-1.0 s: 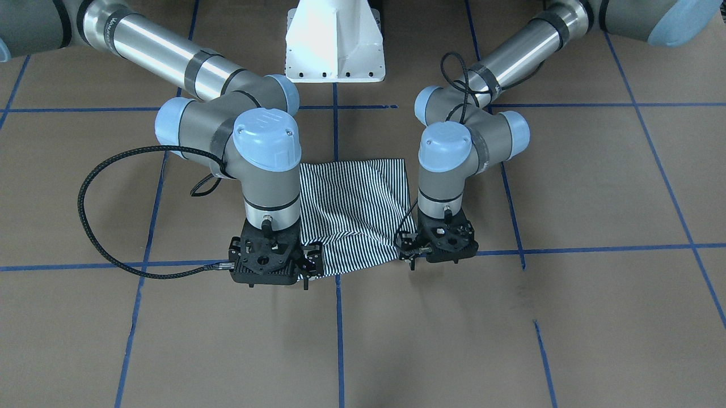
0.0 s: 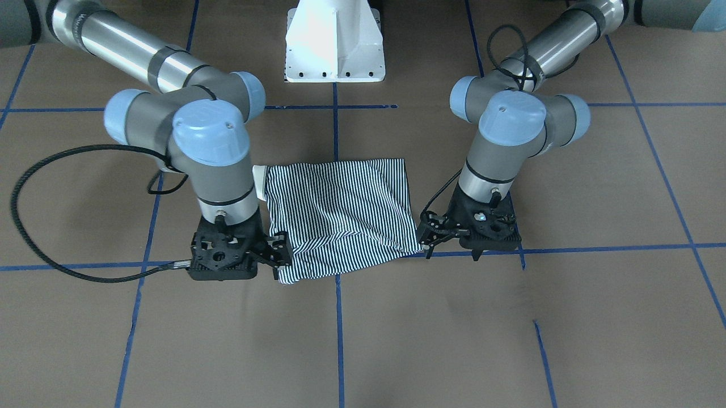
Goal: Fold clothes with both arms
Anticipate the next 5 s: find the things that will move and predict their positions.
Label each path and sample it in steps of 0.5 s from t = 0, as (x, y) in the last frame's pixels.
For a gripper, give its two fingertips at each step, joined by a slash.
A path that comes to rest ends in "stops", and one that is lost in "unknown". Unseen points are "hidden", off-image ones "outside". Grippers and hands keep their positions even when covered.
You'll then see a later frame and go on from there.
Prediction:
robot's left gripper: (473, 258)/(429, 255) (530, 201)/(483, 193) (663, 175)/(606, 164) outside/(724, 134) outside outside outside/(720, 115) outside/(712, 109) outside/(718, 107) outside/(720, 106) outside/(725, 108)
robot's right gripper: (275, 276)/(224, 278) (143, 248)/(87, 258) (13, 220)/outside outside outside outside outside outside stops

